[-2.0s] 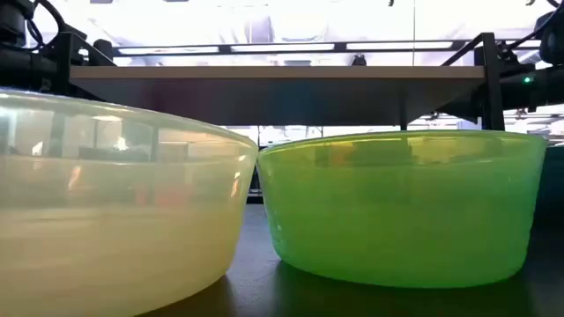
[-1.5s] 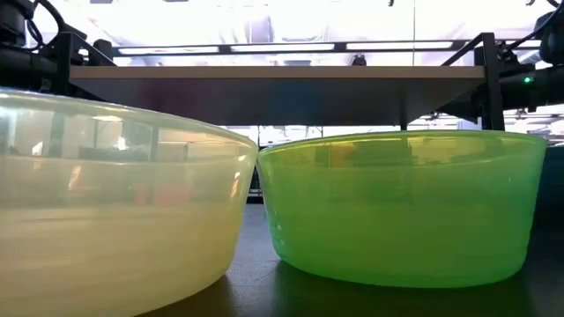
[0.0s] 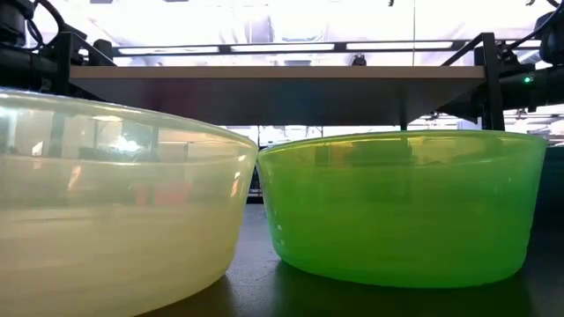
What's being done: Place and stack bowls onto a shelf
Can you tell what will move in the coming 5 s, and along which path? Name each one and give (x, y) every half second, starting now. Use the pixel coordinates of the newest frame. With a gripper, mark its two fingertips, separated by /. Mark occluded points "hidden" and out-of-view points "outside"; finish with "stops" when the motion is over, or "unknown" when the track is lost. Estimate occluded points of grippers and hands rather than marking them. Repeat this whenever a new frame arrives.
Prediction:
left gripper: (132, 107)/(123, 107) (132, 107)/(123, 107) (132, 107)/(123, 107) (132, 107)/(123, 107) (132, 107)/(123, 107) (132, 107)/(123, 107) (132, 107)/(123, 107) (132, 107)/(123, 107) (132, 107)/(123, 107) (138, 80)/(125, 88) (141, 63)/(126, 75)
right gripper: (420, 112)/(432, 114) (420, 112)/(432, 114) (420, 112)/(432, 114) (420, 112)/(432, 114) (420, 112)/(432, 114) (420, 112)/(432, 114) (420, 112)/(432, 114) (420, 109)/(432, 112) (420, 107)/(432, 109) (416, 95)/(432, 100) (411, 106)/(435, 116)

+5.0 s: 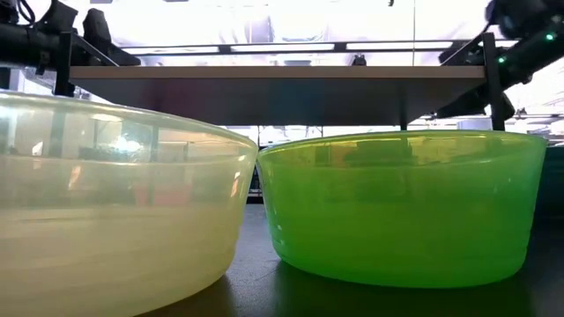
white ribbed bowl: hidden hidden hidden hidden hidden hidden hidden (351, 67) (355, 54) (360, 41) (352, 44)
left gripper: (141, 63)/(126, 75) (143, 61)/(128, 71) (144, 59)/(131, 68) (143, 58)/(133, 66) (143, 58)/(133, 66) (143, 58)/(133, 66) (143, 58)/(133, 66) (143, 61)/(133, 69) stops
right gripper: (411, 106)/(435, 116) (416, 125)/(446, 134) (422, 144)/(456, 151) (425, 168)/(452, 174) (428, 169)/(439, 173) (404, 138)/(413, 141) (369, 88)/(377, 86) (359, 63)/(361, 54) (377, 55)/(374, 44) (398, 41)/(392, 30) (393, 19)/(381, 16)

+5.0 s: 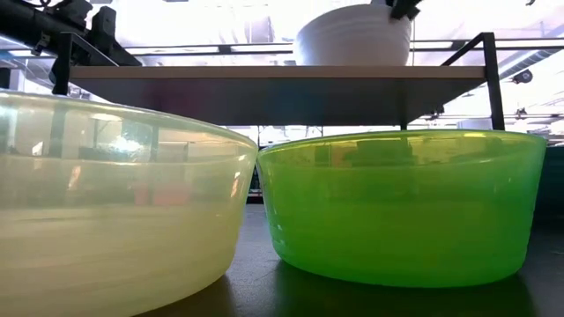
white ribbed bowl: (352, 44) (354, 45) (354, 45) (354, 45) (354, 45) (357, 43) (365, 38) (361, 38) (352, 36) (349, 35) (356, 26)
left gripper: (143, 66)/(132, 73) (142, 70)/(131, 77) (141, 75)/(130, 82) (134, 92)/(124, 98) (131, 100)/(121, 105) (130, 104)/(120, 109) (130, 110)/(119, 114) stops
right gripper: (393, 19)/(381, 16) (390, 28)/(370, 24) (426, 55)/(420, 43) (446, 71)/(436, 64) (480, 114)/(465, 106) (510, 157)/(492, 151) (514, 170)/(493, 166) (512, 168)/(492, 165) (516, 162)/(498, 159) (525, 168)/(511, 167) (522, 173)/(513, 173)

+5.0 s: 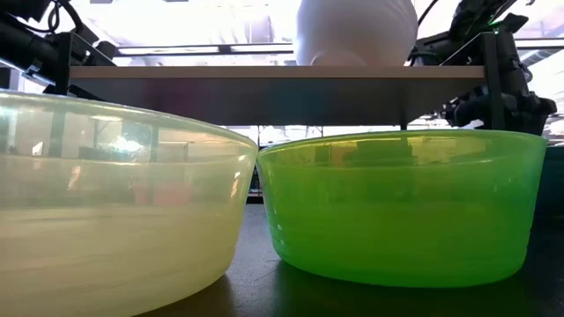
white ribbed bowl: (356, 26) (352, 23) (362, 18) (329, 16) (319, 20) (309, 23) (305, 25) (305, 25) (305, 25) (305, 25) (310, 25)
dark teal bowl: (541, 183) (538, 182) (516, 168) (489, 159) (459, 127) (428, 96) hidden hidden hidden hidden hidden
wooden shelf with black frame: (278, 113) (278, 113) (278, 113) (278, 113) (264, 114) (251, 115) (246, 115) stops
left gripper: (130, 111)/(119, 115) (130, 111)/(119, 115) (130, 111)/(119, 115) (130, 111)/(119, 115) (134, 102)/(124, 107) (139, 93)/(129, 98) (141, 90)/(130, 96) (140, 92)/(129, 98) (140, 93)/(129, 99) (141, 89)/(131, 95) (149, 73)/(138, 80)
right gripper: (522, 173)/(513, 173) (513, 174)/(506, 174) (502, 162)/(495, 162) (487, 151)/(480, 151) (469, 120)/(462, 119) (450, 88)/(443, 87) (420, 67)/(413, 66) (383, 53)/(376, 52) (353, 42)/(346, 41) (349, 42)/(342, 41) (356, 42)/(345, 39)

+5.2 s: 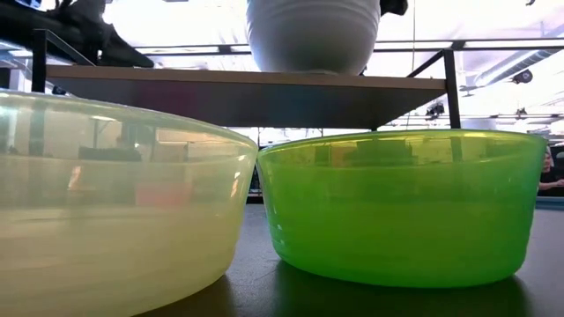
white ribbed bowl: (313, 26) (313, 26) (313, 26) (313, 26) (316, 26) (349, 11) (355, 14) (361, 18) (362, 18) (362, 18) (354, 17)
wooden shelf with black frame: (246, 115) (246, 115) (246, 115) (246, 115) (248, 115) (240, 95) (252, 96) (264, 97) stops
left gripper: (154, 64)/(143, 70) (155, 64)/(144, 71) (157, 64)/(145, 71) (156, 65)/(145, 71) (156, 65)/(145, 71) (119, 57)/(101, 62) (128, 56)/(111, 60) (137, 55)/(120, 58) (152, 53)/(131, 55) (166, 51)/(140, 54) (150, 62)/(132, 62)
right gripper: (360, 42)/(347, 39) (378, 63)/(366, 58) (395, 83)/(385, 76) (395, 95)/(382, 89) (390, 99)/(382, 95) (389, 91)/(382, 88) (385, 76)/(376, 74) (380, 61)/(370, 59) (382, 66)/(371, 64) (385, 76)/(373, 73) (386, 85)/(374, 81)

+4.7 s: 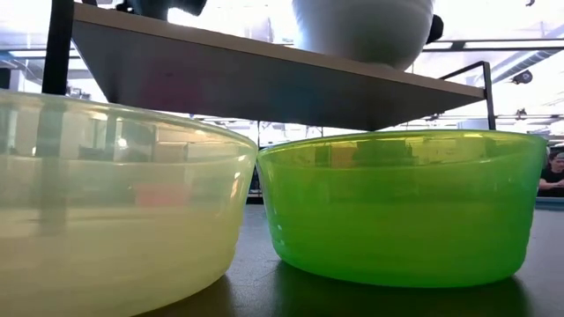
white ribbed bowl: (362, 18) (350, 16) (343, 15) (343, 15) (341, 17) (330, 23) (313, 30) (307, 35) (309, 37) stops
wooden shelf with black frame: (266, 98) (264, 98) (264, 98) (265, 98) (271, 103) (285, 110) (289, 118) (290, 120) stops
left gripper: (157, 56)/(135, 57) (147, 64)/(130, 64) (141, 68)/(129, 68) (142, 69)/(131, 69) (147, 74)/(137, 74) (160, 86)/(149, 86) (172, 97)/(162, 97) (180, 102)/(170, 101) (190, 97)/(181, 93) (198, 89)/(190, 86) (213, 72)/(207, 78)
right gripper: (384, 81)/(372, 77) (387, 86)/(375, 83) (393, 92)/(383, 89) (401, 97)/(392, 95) (406, 100)/(397, 99) (414, 100)/(405, 99) (415, 100)/(406, 98) (414, 100)/(405, 98) (407, 97)/(397, 94) (394, 89)/(386, 85) (384, 76)/(379, 66)

